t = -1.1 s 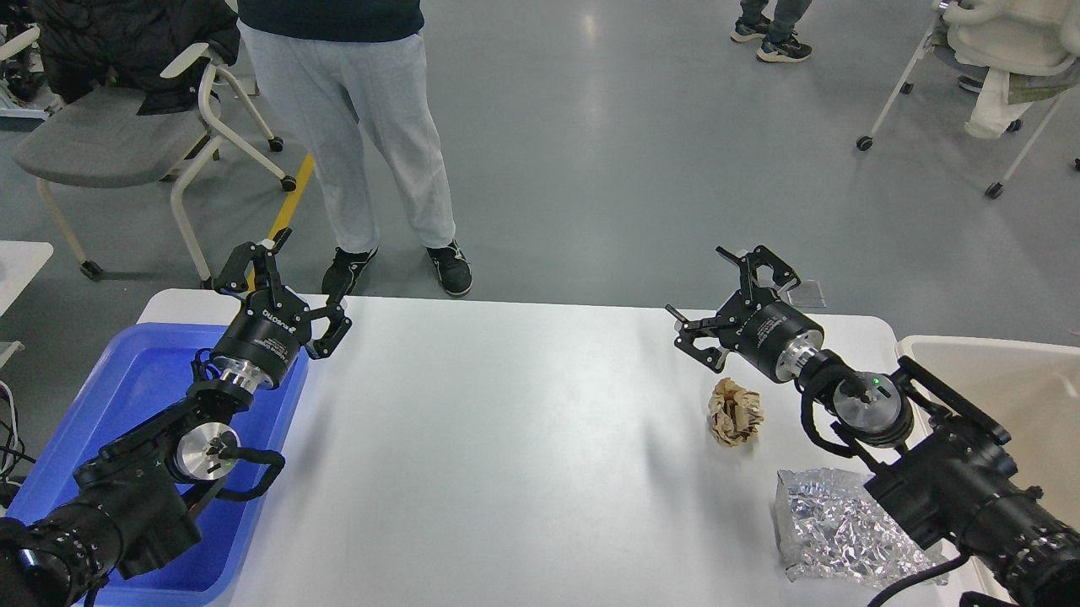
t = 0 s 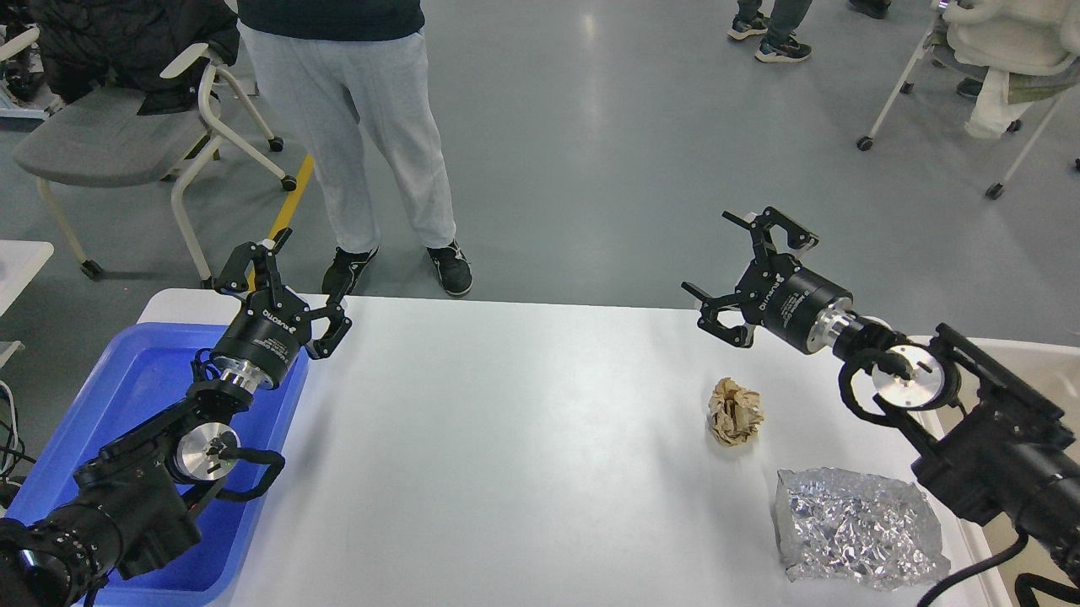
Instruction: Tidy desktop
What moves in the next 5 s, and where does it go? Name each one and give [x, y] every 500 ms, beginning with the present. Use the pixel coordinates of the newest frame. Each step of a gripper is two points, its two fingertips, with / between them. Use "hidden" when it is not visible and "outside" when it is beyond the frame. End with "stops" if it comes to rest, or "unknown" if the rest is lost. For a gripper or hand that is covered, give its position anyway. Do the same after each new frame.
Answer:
robot's right gripper: [733, 212]/[693, 275] [799, 188]/[777, 261] [911, 278]/[938, 338] [932, 368]/[983, 408] [892, 432]/[948, 461] [879, 479]/[939, 499] [888, 485]/[950, 502] [893, 491]/[953, 506] [897, 507]/[934, 515] [912, 520]/[913, 520] [912, 513]/[912, 513]

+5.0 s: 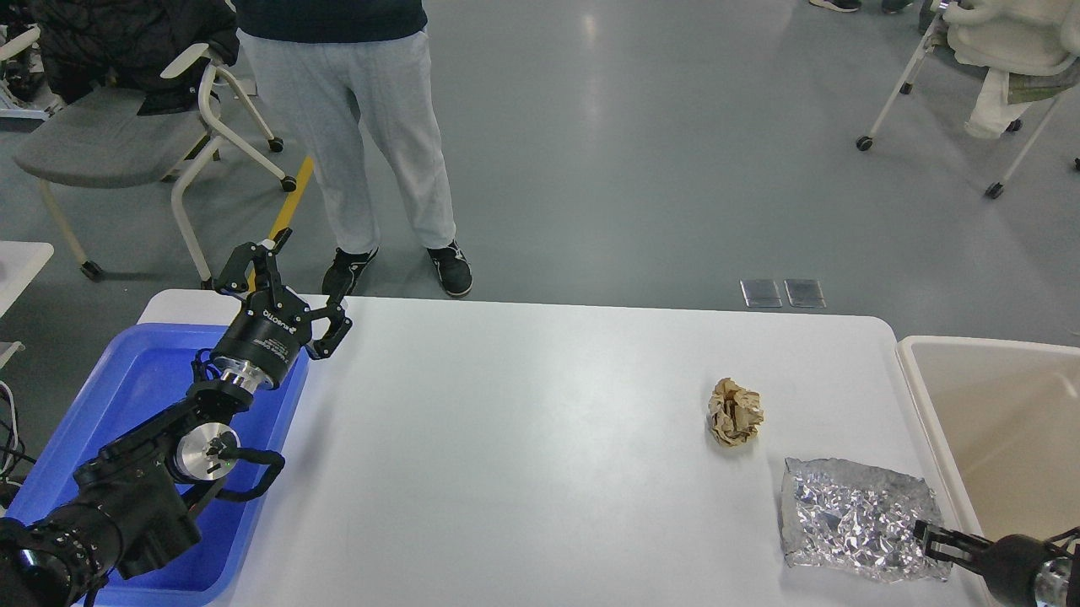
crumpled silver foil sheet: [861, 519] [888, 445] [971, 332] [1062, 241] [1071, 328] [1065, 409] [1056, 459] [1058, 472] hidden hidden hidden
robot's right gripper: [911, 512]/[911, 512] [929, 462]/[929, 462] [1029, 343]/[1029, 343] outside outside outside outside outside outside outside outside

